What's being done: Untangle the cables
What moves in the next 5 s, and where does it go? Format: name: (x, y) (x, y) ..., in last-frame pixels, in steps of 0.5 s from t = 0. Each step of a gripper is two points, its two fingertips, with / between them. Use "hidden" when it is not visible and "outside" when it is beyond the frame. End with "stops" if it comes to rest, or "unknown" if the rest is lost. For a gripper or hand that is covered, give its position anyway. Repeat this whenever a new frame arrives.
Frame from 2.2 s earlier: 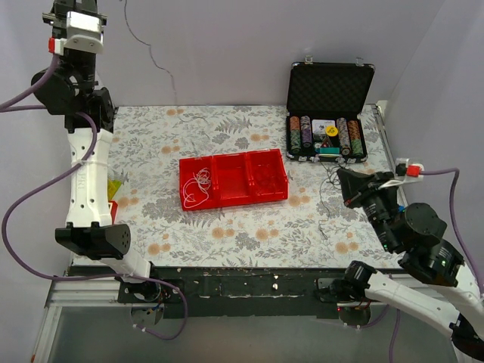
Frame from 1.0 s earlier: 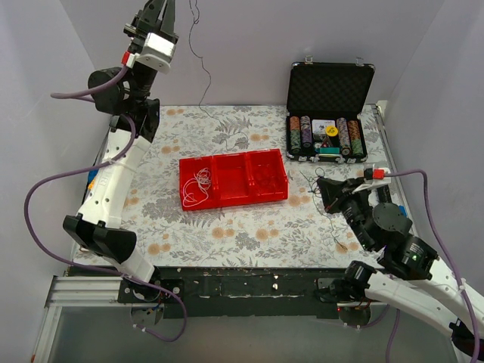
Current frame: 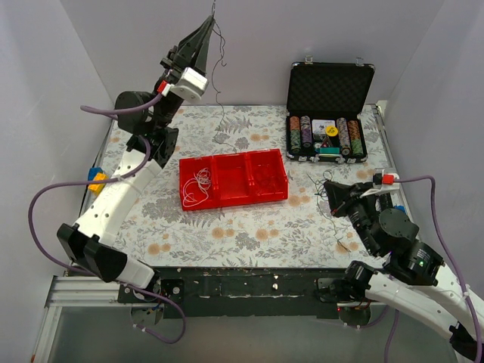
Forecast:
thin black cable: (220, 83) (215, 83) (222, 87) (227, 113) (219, 89) (227, 111) (237, 143) (236, 161) (232, 180) (231, 181) hidden
tangled thin black cable: (326, 200) (327, 201) (325, 202) (324, 203) (324, 204) (324, 205) (325, 206) (325, 206) (325, 207) (320, 208) (313, 207)
robot's left gripper: (213, 17)/(215, 18) outside outside outside outside (221, 41)/(223, 42) (239, 94)/(240, 96) (245, 114)/(246, 115) (237, 148)/(238, 149) (236, 164)/(237, 165) (236, 153)/(249, 180)
robot's right gripper: (326, 182)/(326, 182) (326, 183)/(326, 183) (323, 184)/(323, 184) (323, 185)/(323, 185) (322, 186)/(322, 186) (321, 188)/(321, 188) (323, 190)/(323, 190) (323, 190)/(323, 190) (323, 190)/(323, 190) (318, 192)/(318, 192) (310, 192)/(310, 192)

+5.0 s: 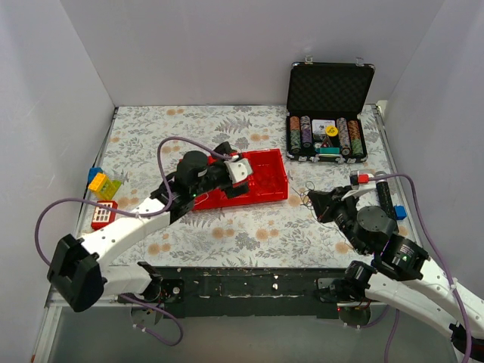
tangled thin black cable: (312, 206) (298, 209) (280, 212) (280, 205) (275, 182) (268, 156) (245, 115) (234, 127) (237, 157) (232, 183) (233, 185)
robot's left gripper: (237, 153)/(249, 181) (266, 187)/(265, 220) (270, 196)/(270, 200) (266, 188)/(266, 190) (265, 163)/(265, 165) (261, 151)/(261, 152) (223, 103)/(224, 104) (220, 127)/(221, 128) (229, 160)/(230, 161) (227, 174)/(232, 179) (225, 145)/(244, 164)
robot's right gripper: (309, 192)/(309, 192) (284, 191)/(284, 191) (270, 190)/(270, 190) (289, 192)/(292, 190) (299, 197)/(304, 195) (296, 193)/(305, 189) (297, 193)/(307, 189) (299, 195)/(310, 191) (299, 197)/(309, 193) (298, 196)/(309, 193) (292, 199)/(306, 195)

